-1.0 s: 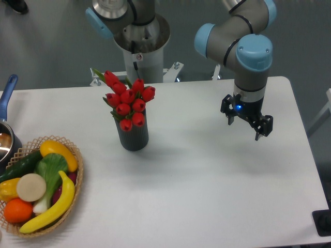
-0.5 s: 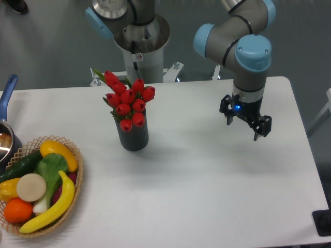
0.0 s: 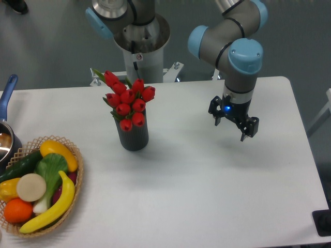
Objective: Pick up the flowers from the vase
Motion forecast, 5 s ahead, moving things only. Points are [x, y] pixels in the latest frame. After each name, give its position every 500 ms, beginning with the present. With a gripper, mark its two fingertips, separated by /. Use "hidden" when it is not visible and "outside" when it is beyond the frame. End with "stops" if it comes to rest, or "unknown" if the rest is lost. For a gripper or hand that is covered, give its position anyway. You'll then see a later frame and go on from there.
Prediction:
gripper: [241, 138]/[217, 124] [228, 145]/[203, 130] [208, 140]/[183, 125] [199, 127]/[173, 113] [176, 119]/[151, 104] [165, 108]/[139, 92] [155, 105]/[130, 89] [150, 107]/[126, 90] [143, 115]/[120, 96] [136, 120]/[119, 104] [127, 115]/[123, 111]

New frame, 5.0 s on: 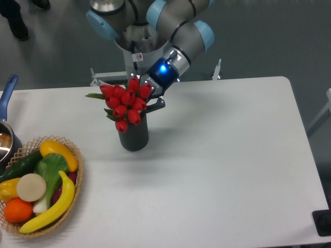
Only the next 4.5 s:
red tulip bouquet: [126, 105] [126, 99] [127, 86] [127, 70] [127, 59] [132, 51] [142, 50] [167, 76] [191, 108] [205, 126]
gripper: [127, 115]/[123, 111] [127, 111]/[124, 109] [126, 99]/[122, 96] [125, 85]/[120, 82] [124, 76]/[119, 72] [123, 66]/[118, 63] [139, 65]/[133, 61] [173, 91]/[167, 89] [202, 112]/[196, 110] [217, 133]/[211, 131]

